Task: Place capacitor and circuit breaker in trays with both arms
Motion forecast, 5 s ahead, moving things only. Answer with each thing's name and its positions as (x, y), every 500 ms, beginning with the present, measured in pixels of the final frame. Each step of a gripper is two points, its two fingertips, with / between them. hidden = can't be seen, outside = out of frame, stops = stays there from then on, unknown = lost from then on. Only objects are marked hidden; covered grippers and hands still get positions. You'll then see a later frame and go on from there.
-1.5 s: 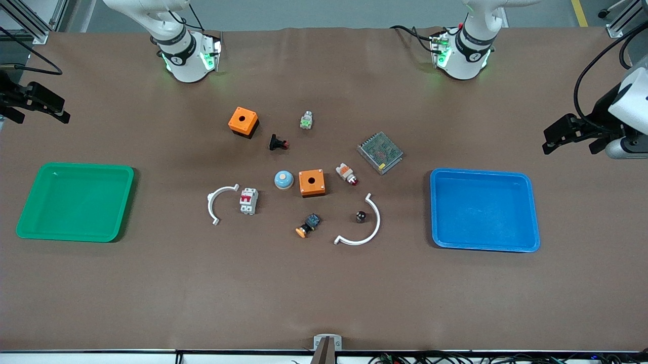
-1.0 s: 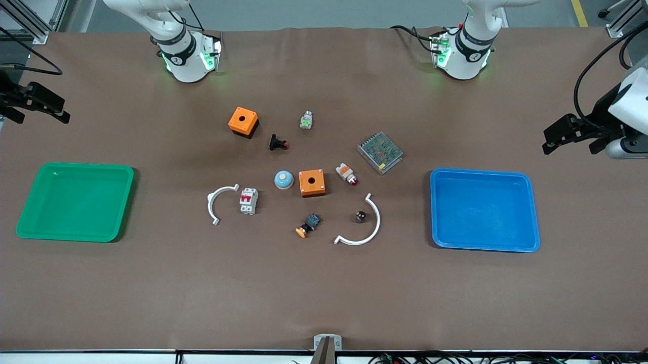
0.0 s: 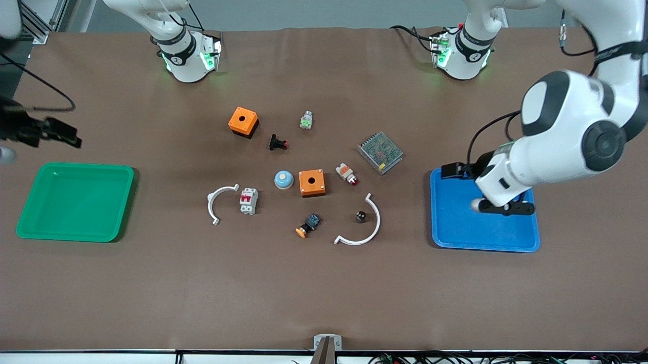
white and red circuit breaker: (248, 200) (248, 200) (248, 200) (248, 200) (248, 200) (248, 200) (248, 200) (248, 200) (234, 204) (184, 207) (107, 199)
small black capacitor: (360, 216) hidden hidden hidden hidden hidden hidden hidden hidden (392, 217) (439, 217)
robot's left gripper: (445, 175)/(477, 177) (380, 198)/(409, 196) (353, 213)/(381, 209) (347, 216)/(374, 212) (350, 221)/(371, 217) (349, 219)/(366, 216) (353, 218)/(366, 216) (355, 218)/(365, 217) (357, 223)/(367, 221) (402, 217)/(413, 214) (447, 214)/(458, 211)
robot's right gripper: (39, 142)/(78, 143) (80, 168)/(116, 172) (161, 186)/(191, 190) (204, 199)/(232, 204) (224, 203)/(251, 208) (230, 198)/(256, 202) (234, 196)/(260, 199) (239, 198)/(259, 200) (240, 203)/(251, 204) (170, 202)/(182, 205) (82, 197)/(94, 198)

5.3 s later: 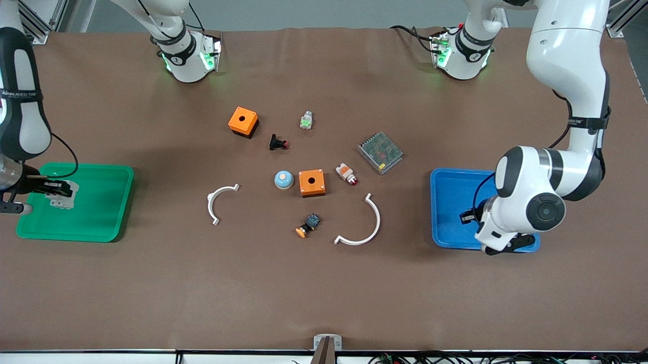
white and red circuit breaker: (63, 194) (69, 196) (75, 197) (78, 198) stops
small black capacitor: (466, 217) (469, 214) (473, 211) stops
robot's left gripper: (467, 215)/(478, 212) (477, 210)/(487, 208) (474, 210)/(483, 208) (473, 210)/(482, 208) (470, 211)/(487, 208) (483, 201)/(512, 196) (518, 168)/(553, 164) (546, 140)/(585, 136) (551, 142)/(592, 139) (549, 146)/(591, 144) (546, 147)/(587, 145)
robot's right gripper: (56, 193)/(69, 194) (69, 195)/(80, 196) (69, 196)/(80, 197) (72, 197)/(83, 197) (65, 196)/(87, 197) (58, 201)/(84, 200) (62, 201)/(93, 200) (80, 187)/(114, 188) (62, 157)/(98, 158) (58, 163)/(95, 163) (38, 161)/(77, 162)

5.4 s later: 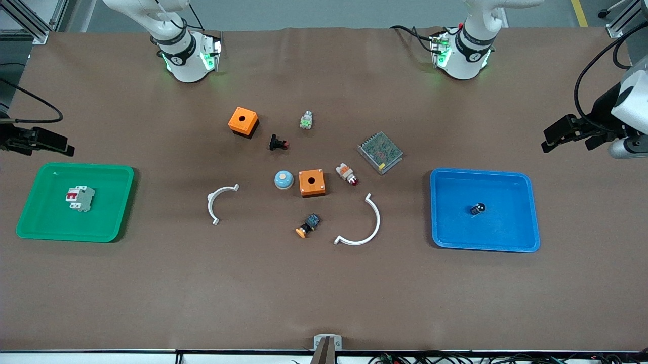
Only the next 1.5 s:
robot's right gripper: (33, 151)/(72, 152) (43, 130)/(81, 130) (47, 119)/(87, 118) (32, 120)/(71, 121)

